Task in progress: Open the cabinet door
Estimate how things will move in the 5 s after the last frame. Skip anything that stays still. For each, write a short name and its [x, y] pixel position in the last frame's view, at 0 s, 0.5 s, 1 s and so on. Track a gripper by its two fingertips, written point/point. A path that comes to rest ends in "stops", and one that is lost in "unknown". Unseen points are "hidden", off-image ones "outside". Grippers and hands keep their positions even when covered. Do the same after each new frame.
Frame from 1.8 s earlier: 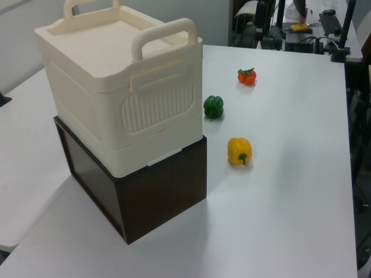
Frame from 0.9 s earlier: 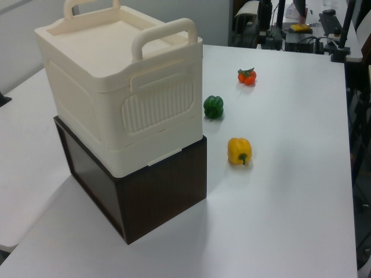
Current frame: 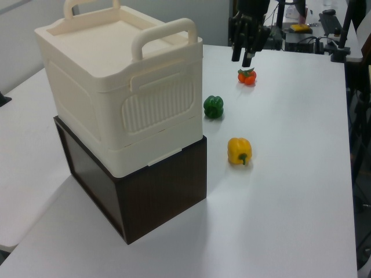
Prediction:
gripper: [235, 62]/[245, 68] [212, 67]/[220, 72] [200, 74]/[206, 78] [196, 76]/[199, 78] [193, 74]/[197, 77] [192, 74]/[197, 77] [191, 76]/[196, 80] [191, 77]/[194, 80] [191, 77]/[195, 80] [197, 75]/[201, 78] [206, 71]/[212, 75]

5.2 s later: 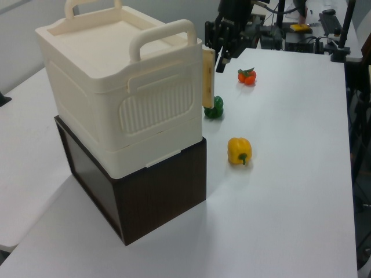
cream plastic cabinet door: [183, 63] [186, 61] [187, 61] [187, 61] [188, 60] [191, 57] [192, 53] [190, 48] [186, 45] [184, 43] [183, 42]
gripper: [212, 68]/[219, 73] [216, 62]/[223, 66] [214, 52]/[228, 59] [213, 46]/[224, 55] [208, 45]/[216, 54] [209, 42]/[216, 52] [214, 36]/[218, 47] [213, 25]/[216, 37] [204, 19]/[204, 33] [204, 9]/[203, 23] [245, 15]/[247, 27]

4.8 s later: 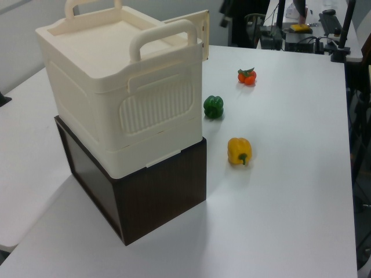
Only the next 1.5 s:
gripper: [223, 15]/[224, 27] [278, 15]/[280, 26] [285, 15]/[286, 23] [267, 20]/[264, 28]

